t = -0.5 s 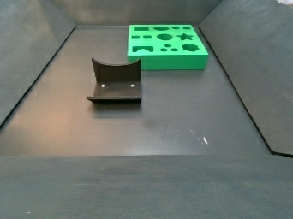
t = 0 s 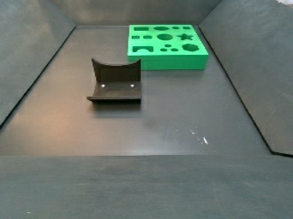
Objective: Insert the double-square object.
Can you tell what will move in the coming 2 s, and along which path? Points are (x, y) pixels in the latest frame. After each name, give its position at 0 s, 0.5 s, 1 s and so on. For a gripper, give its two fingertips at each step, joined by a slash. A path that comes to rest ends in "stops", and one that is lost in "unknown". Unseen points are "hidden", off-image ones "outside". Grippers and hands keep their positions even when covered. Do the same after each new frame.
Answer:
red double-square peg: hidden (151, 1) (144, 9) (139, 18) (141, 21)
robot gripper: outside outside (131, 5)/(156, 5) (126, 16)/(151, 15) (130, 19)/(154, 18)

